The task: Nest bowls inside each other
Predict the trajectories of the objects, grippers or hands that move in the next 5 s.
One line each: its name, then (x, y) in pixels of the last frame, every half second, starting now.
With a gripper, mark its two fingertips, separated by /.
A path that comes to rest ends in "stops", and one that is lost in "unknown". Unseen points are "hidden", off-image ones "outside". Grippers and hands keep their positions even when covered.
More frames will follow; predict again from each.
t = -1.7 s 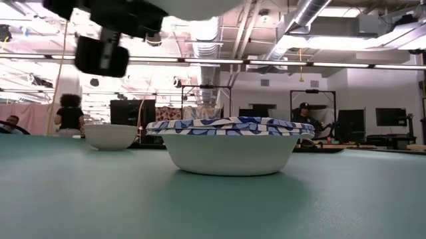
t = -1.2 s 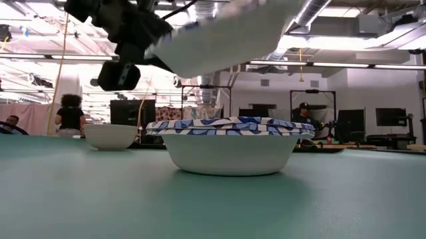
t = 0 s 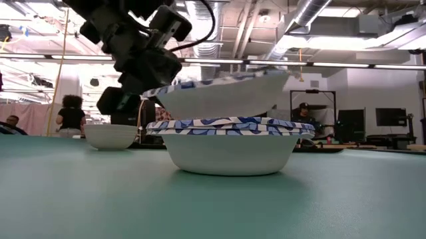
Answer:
blue-patterned paper bowl: (220, 94) (223, 99) (225, 104) (228, 109) (228, 115) (228, 117) (231, 108) (237, 95) (238, 98) (237, 108) (222, 128)
robot's left gripper: (176, 106)/(176, 106) (181, 117)/(181, 117) (178, 117)/(178, 117) (178, 119)/(178, 119) (179, 122)/(179, 122) (177, 125)/(177, 125) (187, 116)/(187, 116) (189, 114)/(189, 114) (190, 113)/(193, 106) (184, 115)/(192, 99) (171, 129)/(179, 114)

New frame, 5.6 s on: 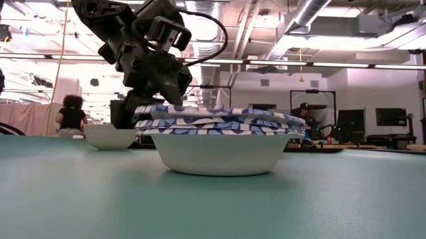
robot's left gripper: (172, 121)/(180, 105) (173, 115)/(180, 102) (164, 99)/(168, 85) (161, 22)/(163, 14) (135, 48)/(140, 47) (125, 69)/(129, 68) (119, 107)/(122, 107) (137, 102)/(141, 100) (144, 99)/(147, 97) (148, 97)/(150, 95) (160, 87)/(157, 84)
robot's right gripper: outside outside outside/(318, 1) (284, 32)/(290, 35) (278, 42)/(283, 42) (281, 72)/(281, 68) (287, 74)/(287, 69) (275, 113)/(273, 107) (272, 132)/(271, 126) (272, 134)/(272, 134) (263, 116)/(263, 116)

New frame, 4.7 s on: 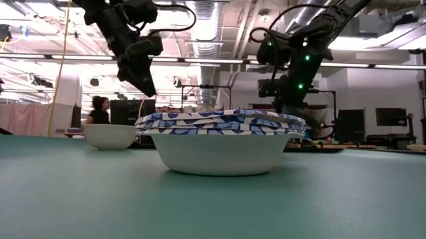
pink bowl: hidden (248, 96) (245, 62) (239, 43) (236, 39) (235, 37) (235, 37) (236, 39) (234, 40) (234, 36) (232, 33)
robot's left gripper: (152, 95)/(154, 93) (165, 79)/(159, 77) (179, 59)/(172, 58) (186, 32)/(176, 40) (187, 32)/(179, 38) (181, 27)/(172, 29) (195, 45)/(184, 52) (199, 43)/(188, 52) (198, 41)/(186, 53) (190, 45)/(188, 46) (189, 48)/(188, 48)
robot's right gripper: (271, 132)/(271, 132) (255, 96)/(255, 95) (261, 48)/(261, 49) (261, 11)/(260, 11) (261, 11)/(260, 11) (258, 7)/(258, 7) (260, 0)/(259, 0) outside (260, 3)/(259, 3) (259, 1)/(258, 2) outside/(244, 6)

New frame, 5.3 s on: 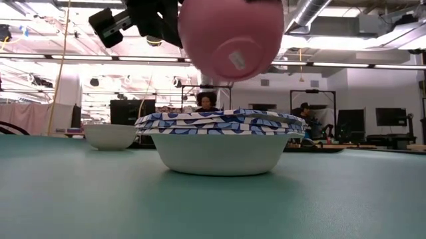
pink bowl: (231, 31) (228, 35) (210, 62) (208, 69) (205, 75) (202, 82) (210, 90) (218, 98) (224, 105) (225, 108) (222, 111)
robot's left gripper: (187, 42)/(187, 42) (185, 48)/(185, 49) (171, 66)/(171, 66) (160, 62)/(160, 62) (148, 38)/(148, 38) (148, 93)/(148, 93) (152, 95)/(152, 95) (156, 103)/(156, 103) (163, 110)/(163, 110) (166, 110)/(166, 110) (161, 108)/(161, 108)
robot's right gripper: outside/(237, 6) outside/(230, 3) outside outside outside/(281, 11) outside/(281, 9) outside/(281, 9) outside/(285, 0) outside stops

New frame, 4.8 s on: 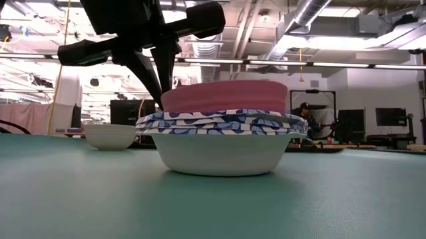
white ribbed bowl: (111, 137) (111, 137) (111, 137) (111, 137) (111, 137) (111, 137) (111, 137) (111, 137) (113, 136) (117, 134) (122, 132)
robot's left gripper: (167, 107)/(167, 107) (159, 106)/(159, 106) (167, 103)/(155, 107) (170, 62)/(148, 67) (158, 51)/(148, 51) (135, 83)/(136, 86) (128, 104)/(128, 106) (125, 109)/(127, 112) (124, 125)/(125, 128) (121, 137)/(121, 137) (123, 136)/(123, 136)
robot's right gripper: outside outside outside outside outside outside/(287, 6) outside/(285, 5) (307, 1)/(302, 11) (313, 21)/(306, 30) stops

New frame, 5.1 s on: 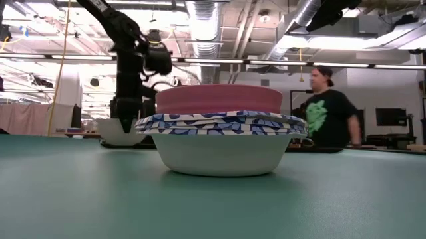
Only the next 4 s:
white ribbed bowl: (122, 131) (143, 94) (164, 63) (184, 41) (207, 30) (212, 48) (215, 44) (218, 68) (214, 77)
robot's left gripper: (127, 132)/(127, 132) (145, 90)/(145, 90) (161, 49)/(161, 49) (170, 23)/(170, 23) (185, 26)/(185, 26) (175, 62)/(175, 62) (170, 59)/(170, 59) (171, 81)/(171, 81) (161, 93)/(161, 93)

